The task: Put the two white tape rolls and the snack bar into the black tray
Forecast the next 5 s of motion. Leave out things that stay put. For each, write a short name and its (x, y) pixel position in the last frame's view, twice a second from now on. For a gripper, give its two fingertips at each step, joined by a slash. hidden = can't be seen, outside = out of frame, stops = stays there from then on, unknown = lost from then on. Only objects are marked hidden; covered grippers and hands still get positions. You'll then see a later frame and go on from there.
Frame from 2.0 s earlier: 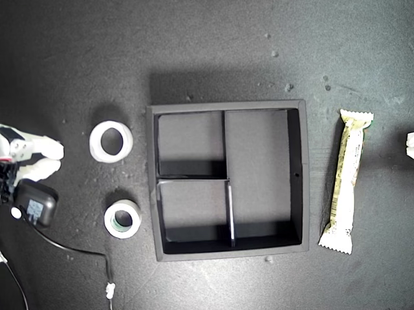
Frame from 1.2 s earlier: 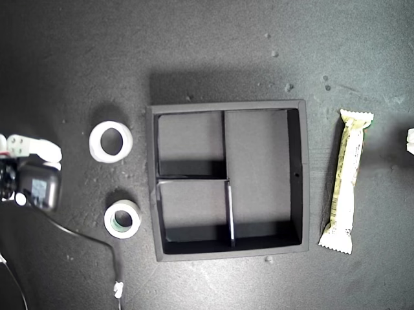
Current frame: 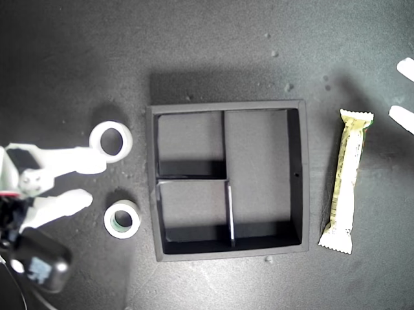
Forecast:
large white tape roll: (111, 141) (111, 141) (111, 141) (109, 132) (105, 139) (120, 142) (166, 150) (185, 154) stops
yellow wrapped snack bar: (346, 181) (346, 181) (346, 181) (346, 181) (349, 182) (351, 191) (308, 227) (279, 227) (259, 202) (253, 187) (253, 187)
left gripper: (105, 164)/(91, 198) (109, 151)/(93, 184) (115, 138)/(100, 172) (114, 133)/(100, 154) (111, 145)/(101, 160) (128, 153)/(123, 169) (172, 160)/(162, 176) (194, 161)/(177, 183) (200, 160)/(176, 192) (163, 193)/(135, 227) (128, 230)/(104, 260)
right gripper: (398, 65)/(390, 110) (395, 165)/(395, 203) (345, 211)/(383, 230) (343, 192)/(374, 222) (340, 166)/(372, 191) (330, 187)/(356, 200) (281, 236)/(320, 244) (267, 238)/(313, 249) (275, 211)/(325, 230) (345, 172)/(377, 204) (403, 161)/(412, 198)

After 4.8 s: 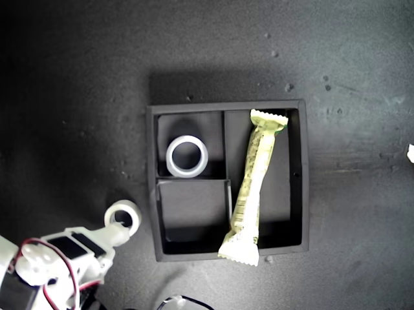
small white tape roll: (123, 219) (123, 219) (124, 217) (124, 214) (126, 214) (118, 213) (119, 214) (154, 220) (189, 226) stops
yellow wrapped snack bar: (253, 187) (253, 187) (253, 187) (253, 187) (253, 187) (253, 187) (252, 188) (250, 190) (248, 192) (245, 194) (245, 194)
left gripper: (128, 232)/(103, 260) (127, 226)/(105, 259) (128, 224)/(110, 255) (129, 222)/(115, 251) (133, 220)/(119, 251) (125, 214)/(112, 241) (125, 207)/(119, 228) (156, 202)/(153, 226) (188, 198)/(188, 223) (118, 186)/(97, 216) (52, 173)/(49, 184)
right gripper: (408, 154)/(413, 191) (395, 172)/(410, 209) (393, 175)/(408, 211) (391, 178)/(407, 212) (391, 176)/(407, 211) (395, 177)/(410, 210) (402, 182)/(413, 207) (408, 189)/(413, 206) (413, 196)/(413, 204) outside (401, 163)/(400, 172)

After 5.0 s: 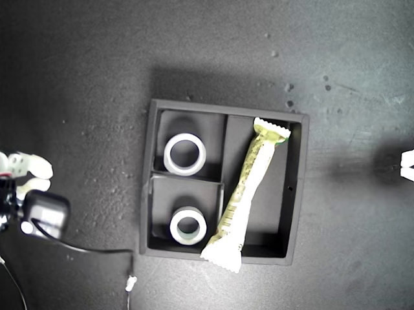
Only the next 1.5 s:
left gripper: (52, 173)/(49, 184) (54, 168)/(52, 178) (58, 166)/(56, 176) (61, 165)/(58, 175)
right gripper: (401, 163)/(400, 172) (397, 143)/(395, 153) (402, 146)/(401, 155) (406, 148)/(406, 157)

